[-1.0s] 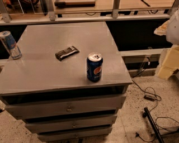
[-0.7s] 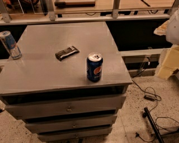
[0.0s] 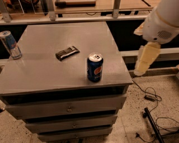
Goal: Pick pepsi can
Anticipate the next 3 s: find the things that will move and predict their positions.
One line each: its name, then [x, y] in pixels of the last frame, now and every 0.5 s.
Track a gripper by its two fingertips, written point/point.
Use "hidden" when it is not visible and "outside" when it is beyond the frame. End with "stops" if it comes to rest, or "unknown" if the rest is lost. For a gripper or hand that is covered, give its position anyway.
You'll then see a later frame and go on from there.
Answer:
robot gripper with yellow fingers: [138, 74]/[134, 33] [115, 71]/[111, 34] [103, 73]/[97, 38] [97, 77]/[88, 42] [95, 73]/[89, 47] [93, 68]/[89, 52] [94, 66]/[91, 52]

